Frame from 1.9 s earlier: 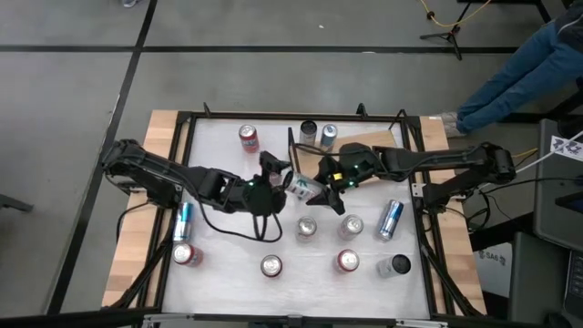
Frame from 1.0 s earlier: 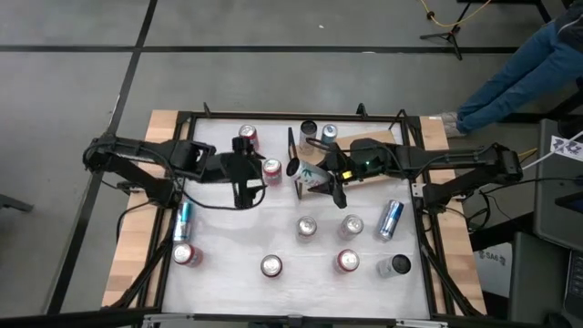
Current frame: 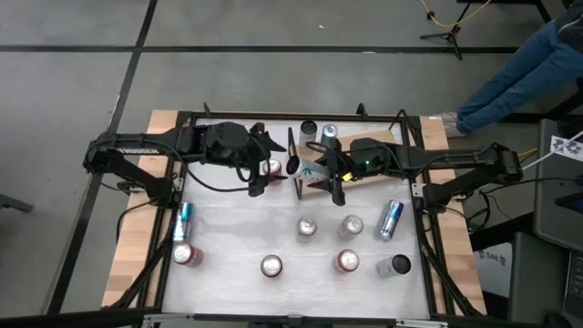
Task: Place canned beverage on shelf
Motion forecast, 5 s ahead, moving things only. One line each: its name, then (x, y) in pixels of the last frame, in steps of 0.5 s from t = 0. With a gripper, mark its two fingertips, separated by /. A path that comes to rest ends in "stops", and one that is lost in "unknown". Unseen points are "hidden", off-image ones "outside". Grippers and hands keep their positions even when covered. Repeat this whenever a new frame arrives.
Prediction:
white can with black lid: (308, 170) (308, 171) (308, 171) (307, 171) (307, 171) (307, 172) (307, 172) (307, 174) (312, 161) (316, 148) (320, 146)
robot's left gripper: (286, 151)/(287, 176) (295, 150)/(296, 176) (299, 157)/(298, 182) (302, 158)/(301, 183) (303, 157)/(303, 181) (303, 161)/(303, 178) (303, 160)/(303, 178) (302, 161)/(302, 178) (301, 148)/(303, 165) (309, 135)/(311, 151) (315, 134)/(317, 150)
robot's right gripper: (308, 185)/(308, 168) (308, 185)/(308, 168) (307, 185)/(306, 168) (306, 185)/(306, 168) (307, 185)/(306, 168) (307, 186)/(306, 169) (307, 186)/(306, 169) (308, 189)/(307, 165) (332, 184)/(331, 158) (337, 183)/(336, 157) (339, 185)/(338, 160)

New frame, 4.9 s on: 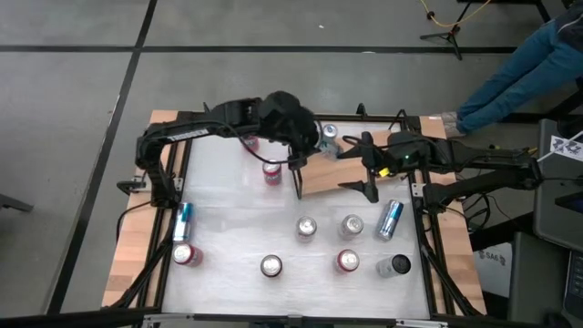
white can with black lid: (320, 146) (320, 147) (320, 147) (319, 150) (318, 154) (317, 157) stops
robot's left gripper: (316, 132)/(319, 148) (311, 138)/(313, 153) (309, 144)/(311, 159) (309, 150)/(311, 164) (309, 150)/(311, 164) (310, 151)/(312, 165) (312, 150)/(314, 166) (312, 150)/(313, 166) (312, 150)/(313, 166) (309, 148)/(311, 165) (298, 145)/(299, 163)

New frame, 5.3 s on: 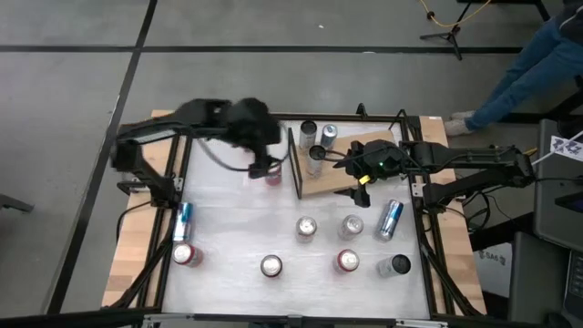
robot's left gripper: (281, 142)/(281, 161) (259, 151)/(261, 170) (262, 162)/(264, 180) (264, 162)/(265, 180) (264, 162)/(266, 180) (264, 162)/(266, 180) (264, 162)/(266, 180) (268, 158)/(271, 176) (287, 153)/(291, 167) (296, 154)/(299, 160) (297, 153)/(298, 157)
robot's right gripper: (334, 192)/(334, 169) (323, 198)/(323, 175) (319, 203)/(320, 181) (317, 202)/(317, 181) (315, 190)/(317, 169) (311, 194)/(312, 173) (304, 188)/(306, 166) (317, 189)/(317, 167) (318, 176)/(322, 154) (317, 172)/(322, 150) (314, 170)/(318, 148)

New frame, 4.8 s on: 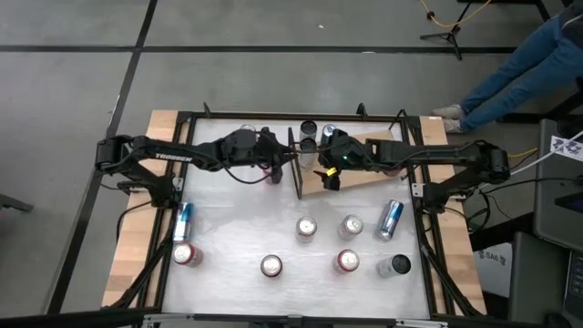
robot's left gripper: (296, 151)/(297, 155) (298, 150)/(299, 154) (296, 144)/(298, 148) (296, 143)/(298, 147) (295, 142)/(297, 146) (277, 153)/(278, 158) (276, 168)/(276, 174) stops
robot's right gripper: (314, 170)/(318, 148) (314, 171)/(318, 148) (314, 172)/(318, 149) (314, 172)/(318, 149) (323, 173)/(327, 150) (335, 187)/(338, 163) (358, 233)/(355, 209) (377, 251)/(380, 231) (388, 261)/(394, 244) (396, 252)/(407, 233) (394, 261)/(408, 240)

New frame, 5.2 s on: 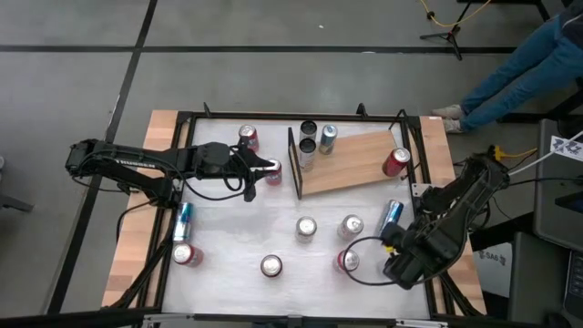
white can with black lid: (394, 266) (394, 266) (394, 266) (394, 266) (394, 266) (394, 266) (393, 266) (390, 264) (387, 261) (382, 255) (380, 251)
robot's right gripper: (393, 264)/(406, 242) (391, 268)/(405, 247) (390, 272)/(405, 251) (392, 266)/(405, 246) (392, 266)/(406, 245) (397, 269)/(411, 249) (396, 269)/(407, 251) (395, 266)/(405, 252) (389, 260)/(398, 245) (380, 255)/(388, 239) (379, 255)/(386, 238)

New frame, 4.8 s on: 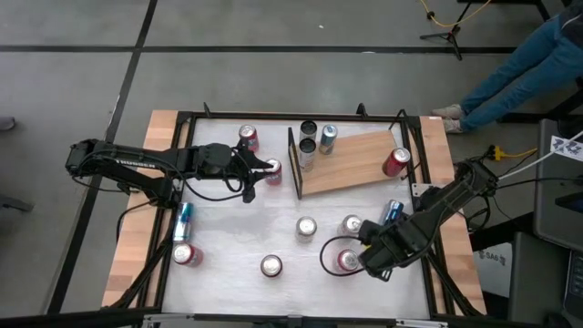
white can with black lid: (378, 251) (383, 249) (387, 246) (371, 209) (331, 192) (298, 196) (295, 203) (299, 206) stops
robot's left gripper: (274, 167)/(275, 172) (274, 167)/(275, 172) (274, 167)/(275, 172) (274, 167)/(275, 172) (272, 169)/(273, 174) (258, 188)/(259, 193) (264, 199)/(265, 204) (276, 207)/(277, 211) (280, 209)/(281, 214) stops
robot's right gripper: (380, 255)/(387, 239) (383, 257)/(390, 240) (394, 250)/(400, 233) (376, 209)/(385, 195) (337, 192)/(342, 176) (302, 200)/(302, 182) (298, 210)/(297, 193) (305, 210)/(303, 194) (310, 212)/(308, 195) stops

